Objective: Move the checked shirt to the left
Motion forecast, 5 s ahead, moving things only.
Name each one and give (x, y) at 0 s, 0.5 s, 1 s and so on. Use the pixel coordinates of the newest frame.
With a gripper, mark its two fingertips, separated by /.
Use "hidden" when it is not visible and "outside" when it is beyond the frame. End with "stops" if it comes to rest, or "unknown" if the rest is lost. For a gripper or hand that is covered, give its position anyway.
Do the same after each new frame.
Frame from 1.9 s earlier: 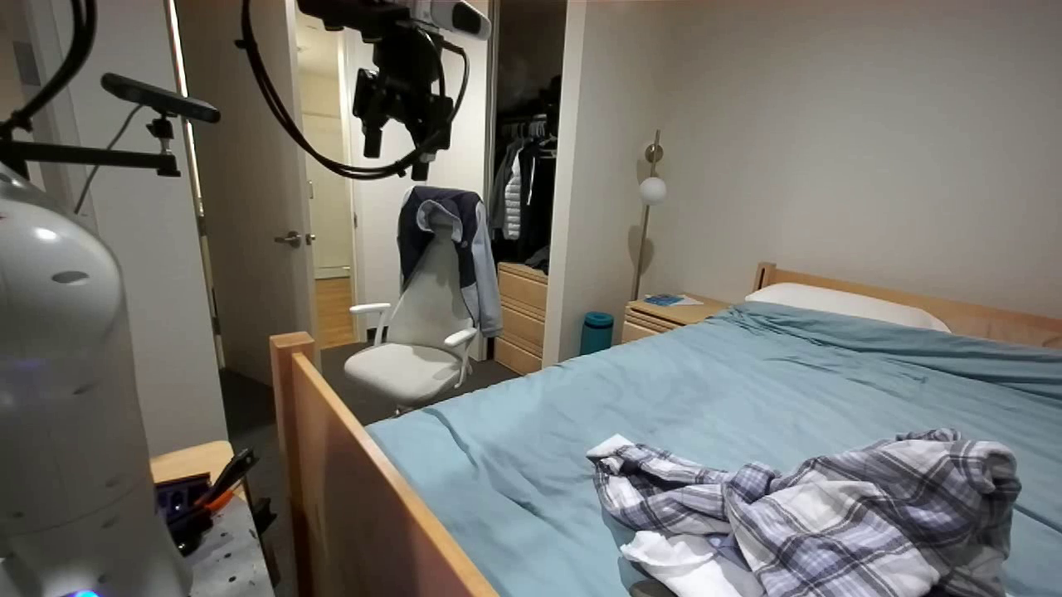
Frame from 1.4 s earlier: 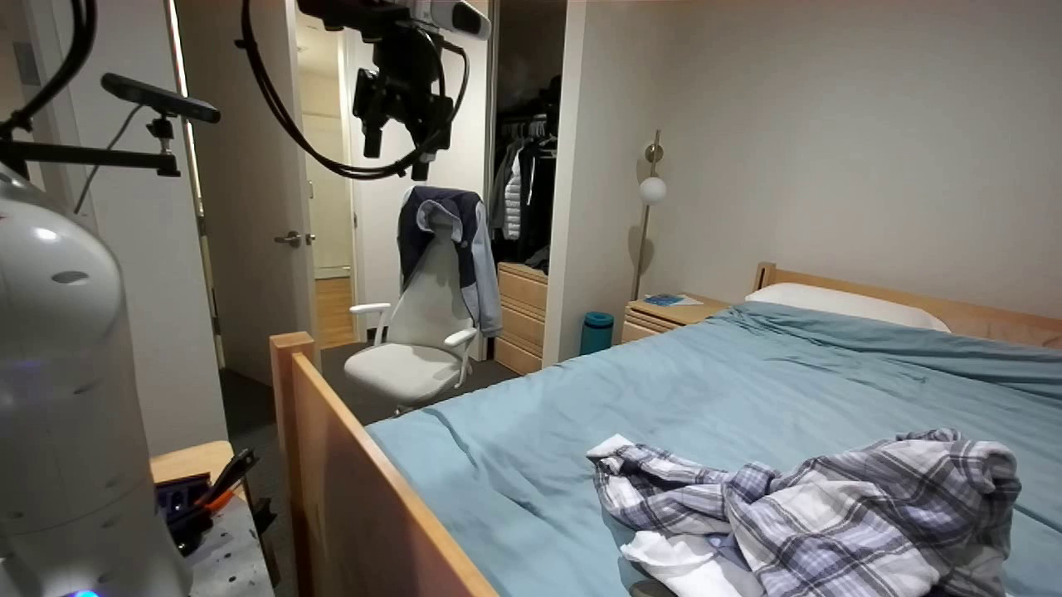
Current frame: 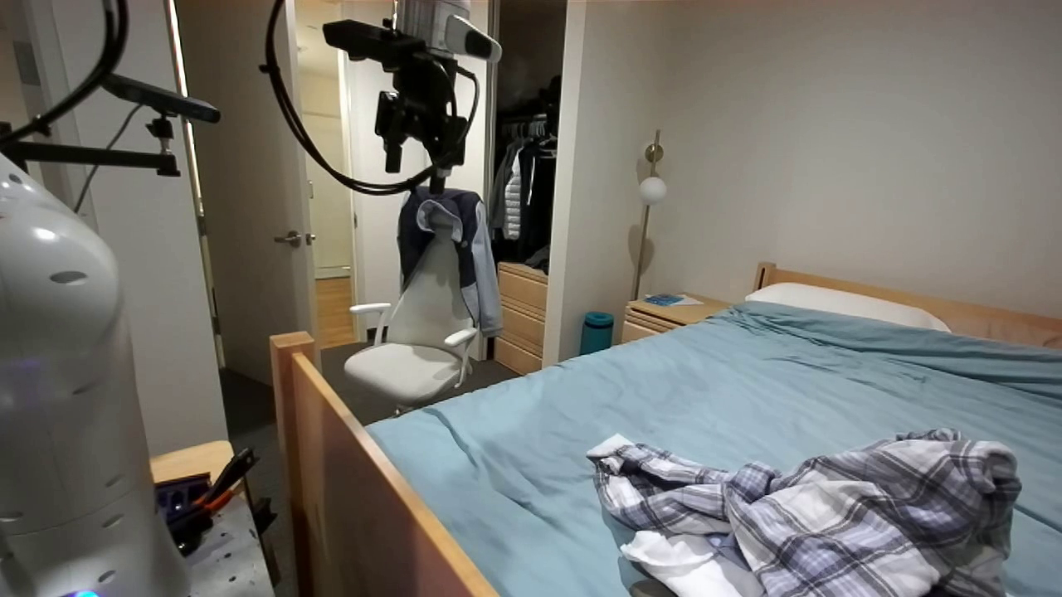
checked shirt: (833, 516) (833, 516) (833, 516) (833, 516) (833, 516) (833, 516) (833, 516) (833, 516) (833, 516) (825, 517) (812, 517)
gripper: (434, 193)/(395, 174) (476, 213)/(440, 196) (596, 280)/(562, 264) (671, 311)/(637, 290) (671, 327)/(659, 303) (782, 403)/(781, 369) (813, 418)/(829, 387) (849, 501)/(879, 465) outside outside outside

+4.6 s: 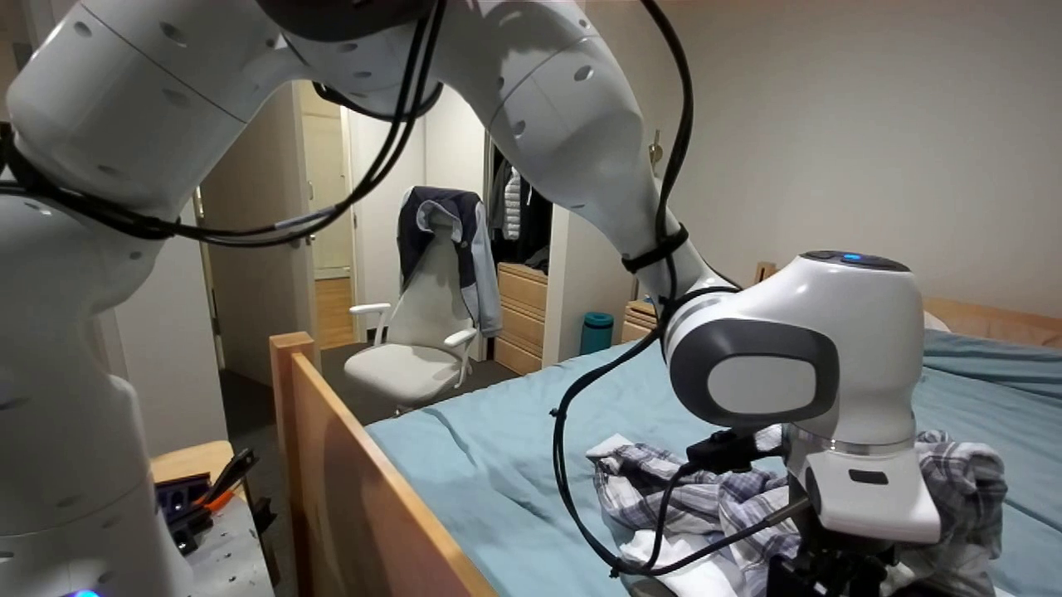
checked shirt: (823, 517) (810, 518) (813, 519) (808, 512) (726, 510) (689, 509) (607, 503) (553, 485) (514, 463) (476, 441) (465, 430)
gripper: outside outside outside/(769, 594) (748, 497)/(751, 494) (638, 415)/(640, 411) (581, 419)/(583, 415) (464, 407)/(466, 405) (381, 362)/(382, 360) (383, 360)/(383, 358) (324, 324)/(323, 323) (335, 299)/(333, 298)

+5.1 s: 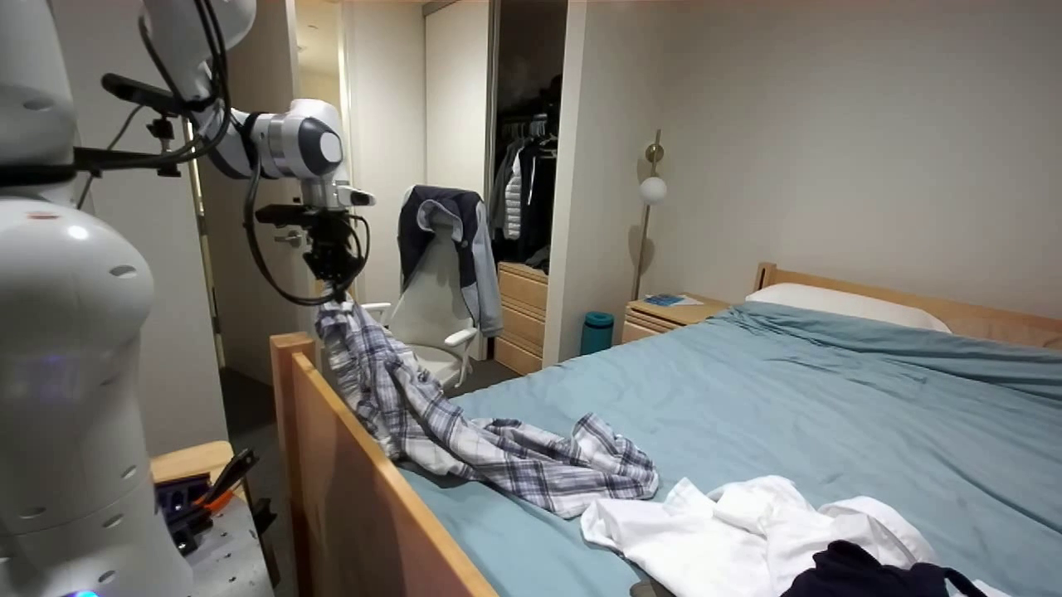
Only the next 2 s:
checked shirt: (465, 429) (479, 428) (496, 433) (513, 455) (509, 468)
gripper: (340, 300)/(337, 299) (414, 293)/(411, 292) (504, 322)/(502, 321) (512, 396)/(505, 394) (470, 389)/(450, 382)

